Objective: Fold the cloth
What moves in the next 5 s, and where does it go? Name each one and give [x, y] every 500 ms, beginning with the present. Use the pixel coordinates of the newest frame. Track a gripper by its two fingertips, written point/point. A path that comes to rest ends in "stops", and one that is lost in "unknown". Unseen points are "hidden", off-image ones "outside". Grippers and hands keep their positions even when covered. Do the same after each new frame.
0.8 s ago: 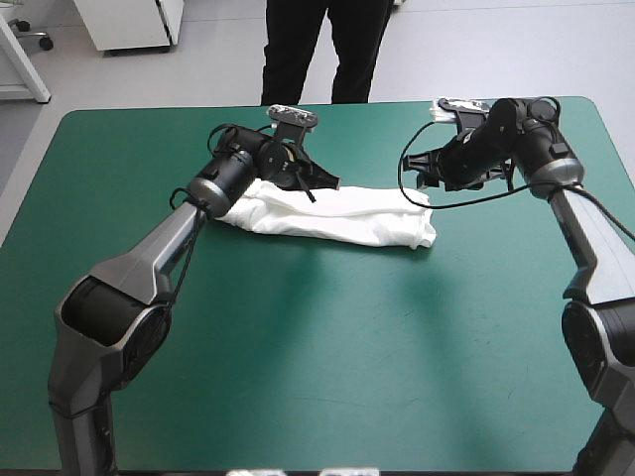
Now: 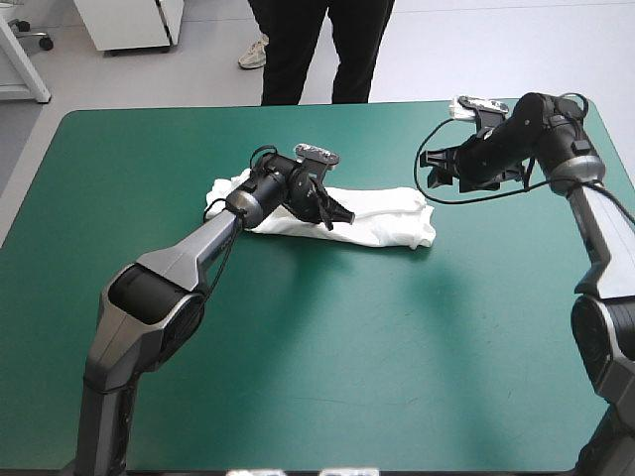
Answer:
white cloth: [322, 213] [322, 213] [322, 213] [311, 207] [297, 200] [294, 200] [275, 201] [271, 204] [266, 209] stops
left gripper: [314, 211]/[319, 213] [314, 211]/[319, 213] [314, 211]/[319, 213] [314, 211]/[319, 213] [311, 211]/[316, 213] [232, 183]/[237, 186] [168, 261]/[170, 266] [154, 270]/[154, 277] [165, 270]/[164, 277] stops
right gripper: [431, 185]/[467, 189] [411, 213]/[449, 220] [396, 219]/[432, 226] [388, 196]/[396, 199] [358, 171]/[365, 174] [348, 173]/[355, 175] [294, 177]/[305, 178] [274, 187]/[296, 186] [299, 197]/[330, 194] [307, 213]/[333, 211] [309, 207]/[319, 208]

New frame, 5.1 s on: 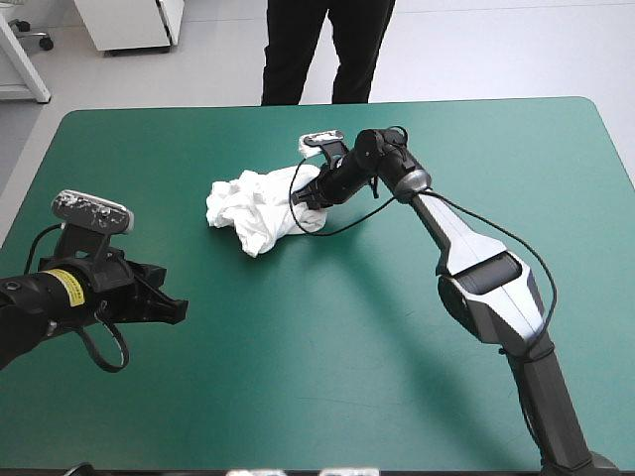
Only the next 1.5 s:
white cloth: [265, 207] [294, 205] [382, 212] [491, 236]
right gripper: [310, 206]/[316, 207] [340, 207]/[347, 208] [429, 215]/[436, 217] [542, 249]/[549, 251]

